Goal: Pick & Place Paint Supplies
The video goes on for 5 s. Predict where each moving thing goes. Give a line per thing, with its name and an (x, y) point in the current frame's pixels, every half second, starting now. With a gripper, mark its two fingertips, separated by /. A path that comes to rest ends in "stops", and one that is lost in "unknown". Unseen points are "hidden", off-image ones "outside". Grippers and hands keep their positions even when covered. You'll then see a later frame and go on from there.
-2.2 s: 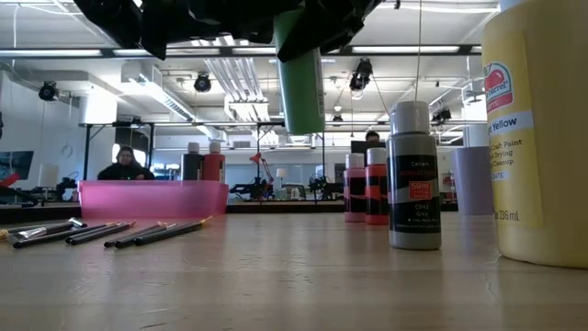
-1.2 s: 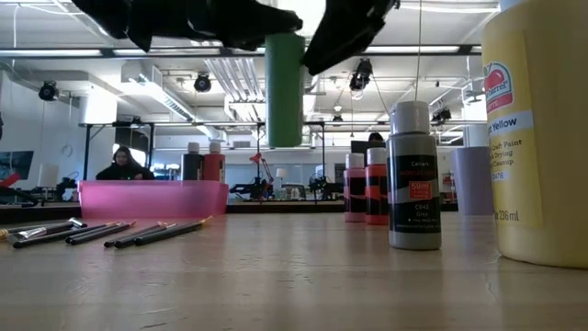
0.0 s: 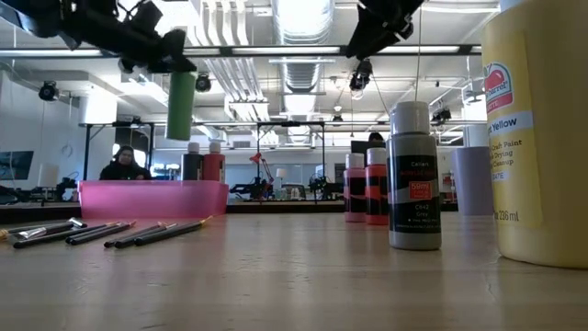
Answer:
light green paint bottle: (181, 100) (166, 120) (165, 132) (164, 145) (166, 153) (168, 161) (171, 169) (171, 173) stops
robot's left gripper: (187, 70)/(194, 69) (170, 92)/(179, 91) (170, 105)/(179, 105) (169, 119)/(178, 119) (166, 122)/(175, 121) (170, 128)/(178, 127) (174, 140)/(183, 140) stops
robot's right gripper: (348, 56)/(359, 60) (344, 30)/(356, 36) stops

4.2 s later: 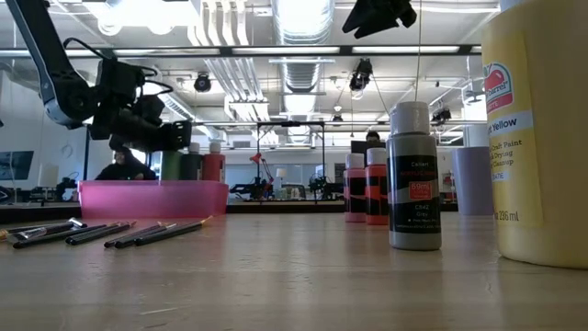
robot's left gripper: (173, 146)/(182, 145) (173, 144)/(182, 143) (173, 145)/(182, 144) (171, 145)/(183, 144) (169, 128)/(183, 126) (183, 73)/(191, 65) (211, 47)/(211, 34) (233, 38)/(233, 26) (236, 47)/(236, 34) (245, 66)/(244, 53) (249, 69)/(244, 56)

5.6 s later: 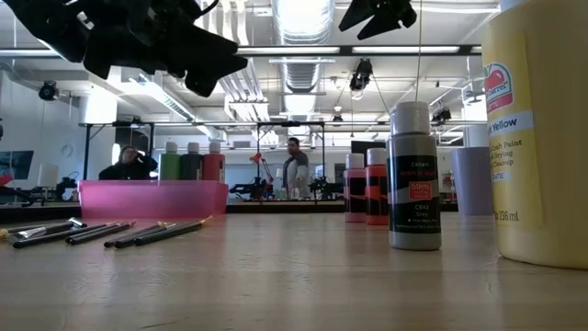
robot's right gripper: (341, 30)/(358, 39) (341, 30)/(358, 39) (336, 20)/(350, 41) outside/(365, 26) outside/(397, 16) (476, 7)/(456, 47) (563, 2)/(528, 56) outside/(543, 81) (521, 19)/(498, 57) outside outside

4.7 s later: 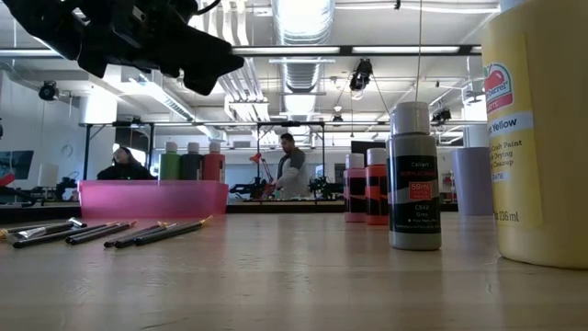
robot's right gripper: outside outside outside outside outside outside outside/(578, 177) (558, 164)/(553, 171) (535, 167)/(534, 170) (537, 166)/(535, 168) (508, 95)/(504, 103)

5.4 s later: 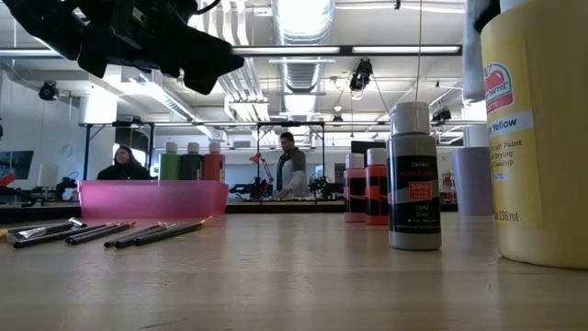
white paint bottle: (487, 35) (434, 3) (363, 17) (313, 23) (305, 28) (303, 29) (301, 31) (303, 38) (304, 40) (283, 51) (237, 45)
robot's left gripper: (243, 63)/(230, 48) (246, 50)/(234, 35) (248, 21)/(237, 5) outside outside outside outside outside outside (313, 2)/outside outside
robot's right gripper: (471, 28)/(466, 42) outside/(410, 13) (345, 26)/(345, 35) (297, 35)/(301, 43) (293, 44)/(297, 50) (288, 42)/(292, 49) (283, 40)/(288, 48) (288, 51)/(291, 57) (288, 50)/(292, 57) (306, 49)/(312, 61) (361, 60)/(366, 70)

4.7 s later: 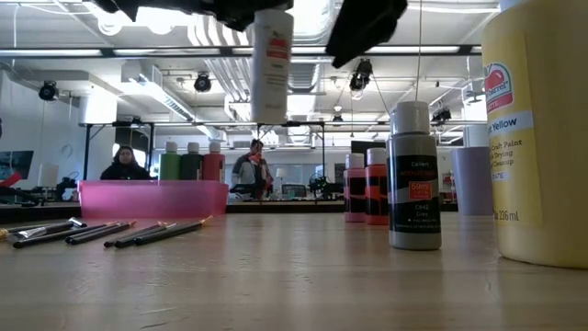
white paint bottle: (272, 57) (217, 44) (182, 77) (160, 116) (144, 132) (142, 143) (143, 152) (147, 159) (153, 162) (159, 166) (163, 167)
robot's left gripper: (291, 3)/outside outside (192, 43)/(198, 41) (166, 84)/(174, 84) (145, 101)/(155, 100) (142, 116)/(153, 116) (138, 122)/(149, 122) (148, 128)/(158, 127) (176, 121)/(186, 120) (188, 128)/(197, 128) (157, 133)/(168, 134)
robot's right gripper: (334, 55)/(340, 68) (371, 66)/(377, 71) (380, 75)/(390, 77) (386, 88)/(398, 90) stops

